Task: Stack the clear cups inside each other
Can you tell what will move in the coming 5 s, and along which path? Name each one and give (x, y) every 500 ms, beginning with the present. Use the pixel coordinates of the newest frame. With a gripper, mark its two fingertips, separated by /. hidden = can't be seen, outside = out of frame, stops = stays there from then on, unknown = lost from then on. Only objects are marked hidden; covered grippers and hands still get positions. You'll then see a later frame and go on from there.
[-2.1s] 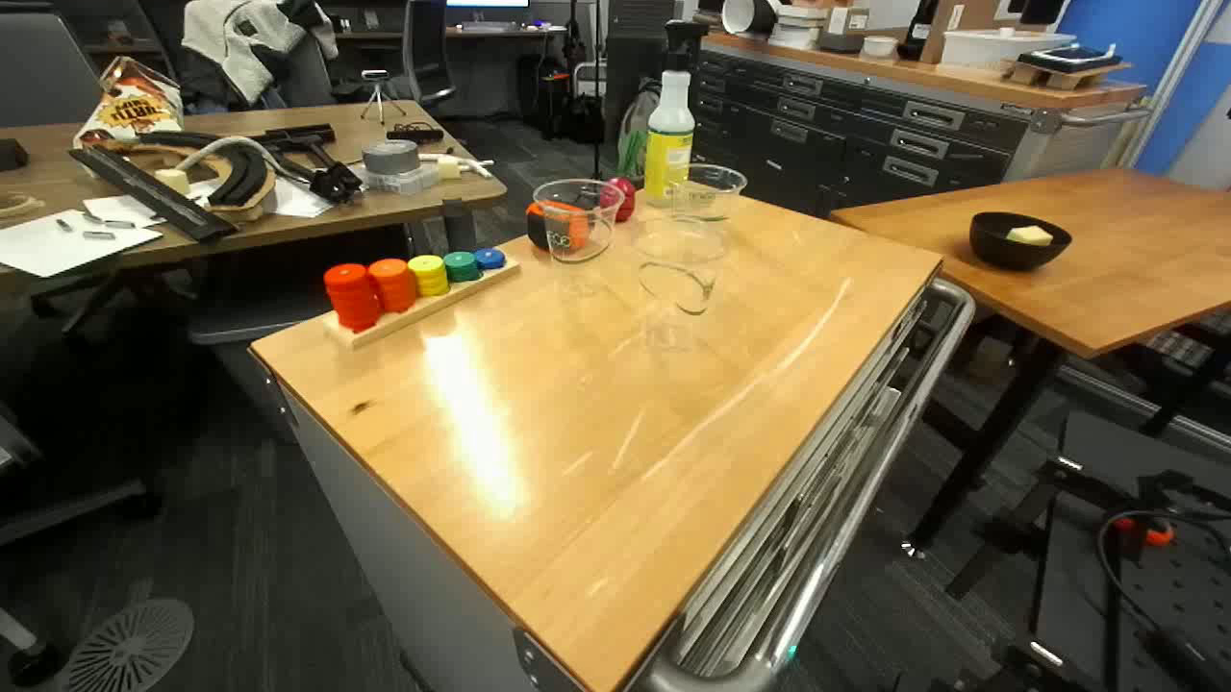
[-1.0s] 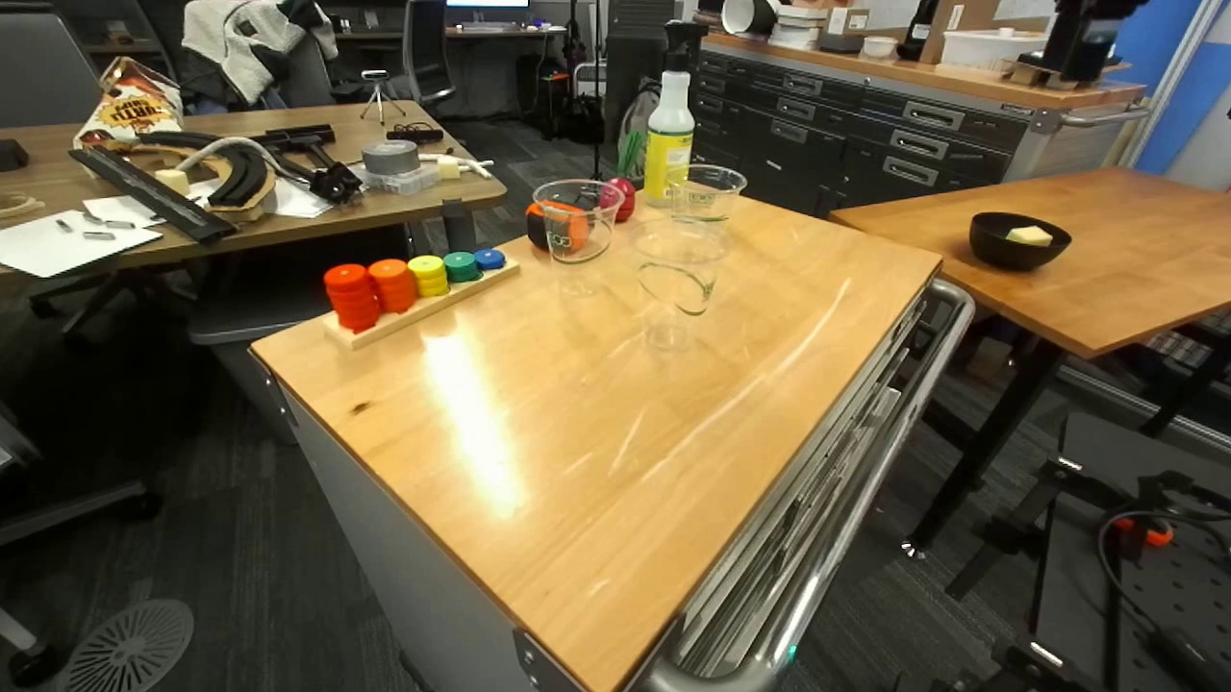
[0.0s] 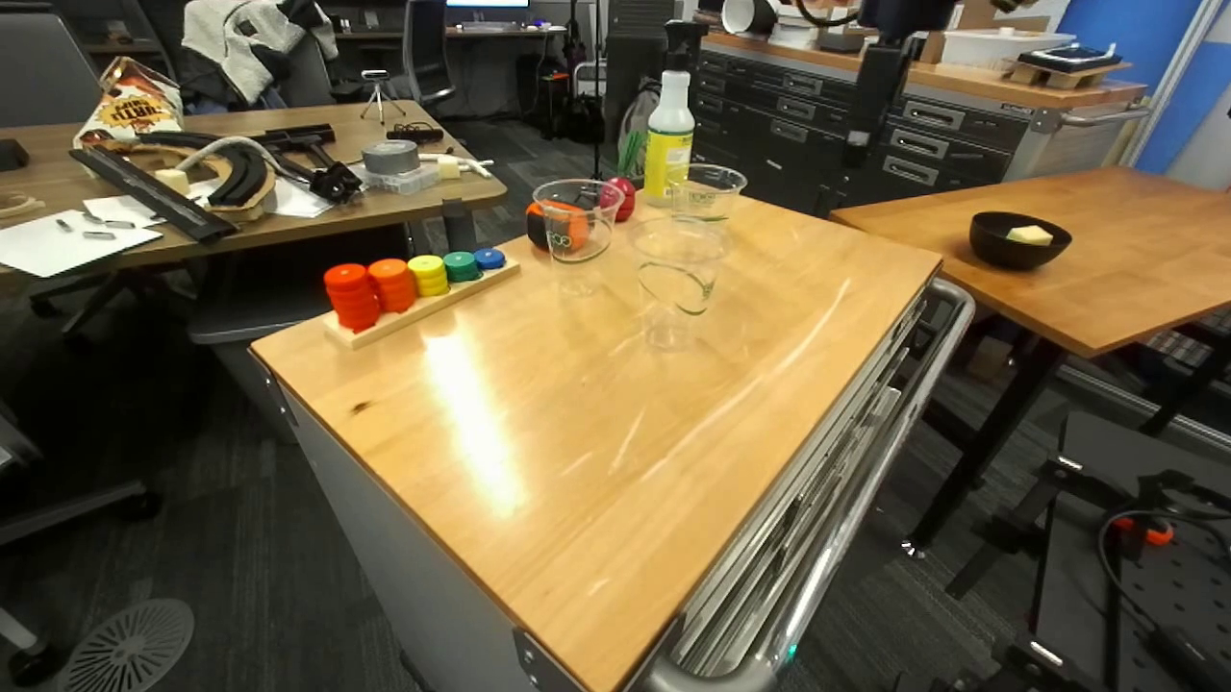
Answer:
clear plastic cup with green print: (698, 215) (698, 215) (700, 213) (703, 211) (710, 206) (729, 176) (742, 131) (741, 117) (723, 168) (704, 163) (706, 184)
gripper: (864, 153)/(850, 173) (773, 142)/(745, 160) (756, 185)/(727, 205) (735, 197)/(719, 207) (721, 185)/(718, 186) (746, 167)/(744, 168) (751, 84)/(749, 85) (747, 86)/(747, 87) (722, 138)/(721, 139) (711, 129)/(710, 130) (714, 148)/(713, 150)

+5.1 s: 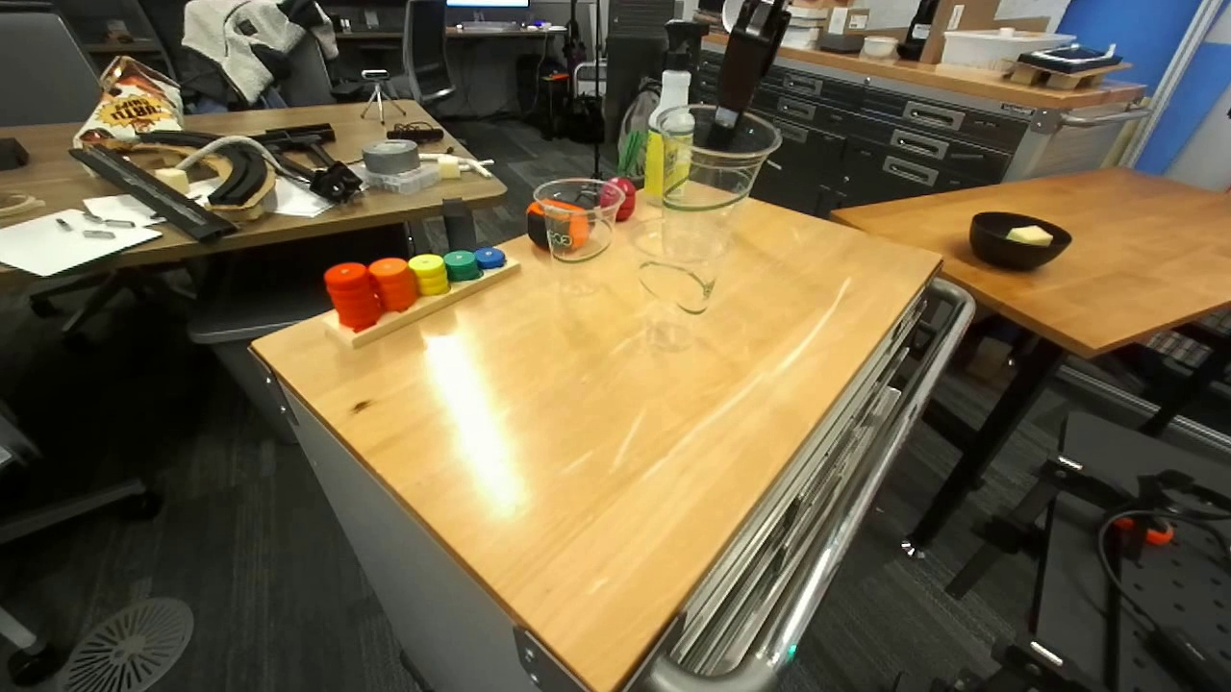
clear plastic cup with green print: (706, 186) (703, 232) (694, 275) (686, 276) stops
clear plastic cup with green print: (577, 236) (577, 236) (577, 236) (577, 236) (577, 236) (577, 236) (579, 235) (585, 232) (591, 230) (606, 162) (625, 70)
gripper: (715, 156)/(714, 157) (710, 202)/(709, 203) (699, 204)/(691, 216) (696, 164)/(680, 187) (665, 174)/(645, 201) (621, 158)/(594, 182) (613, 165)/(587, 192) (620, 220)/(602, 242) (605, 225)/(601, 230) (613, 208)/(612, 209) (635, 72)/(634, 72)

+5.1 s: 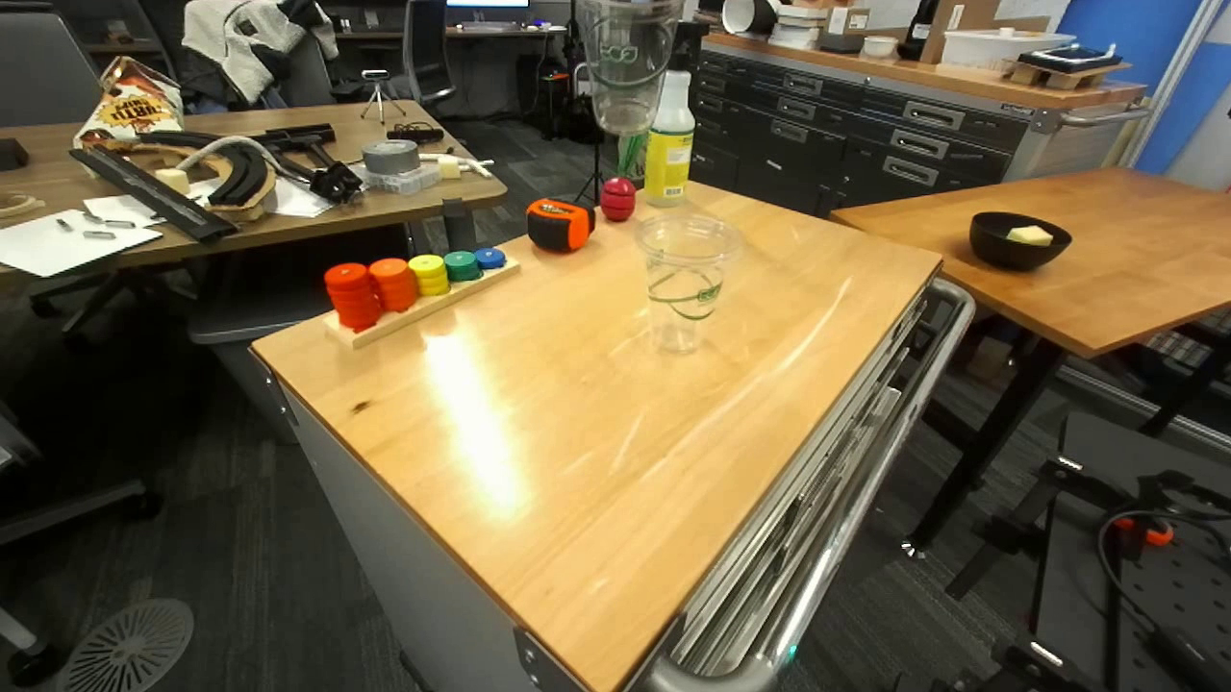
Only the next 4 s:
clear plastic cup with green print: (627, 58) (714, 19) (767, 82) (751, 119) (730, 165) (710, 216) (689, 266) stops
gripper: (645, 48)/(643, 49) outside (775, 84)/(775, 84) (751, 128)/(751, 128) (734, 161)/(734, 162) (715, 191)/(714, 192) (718, 203)/(713, 209) (729, 159)/(718, 178) (841, 94)/(835, 119)

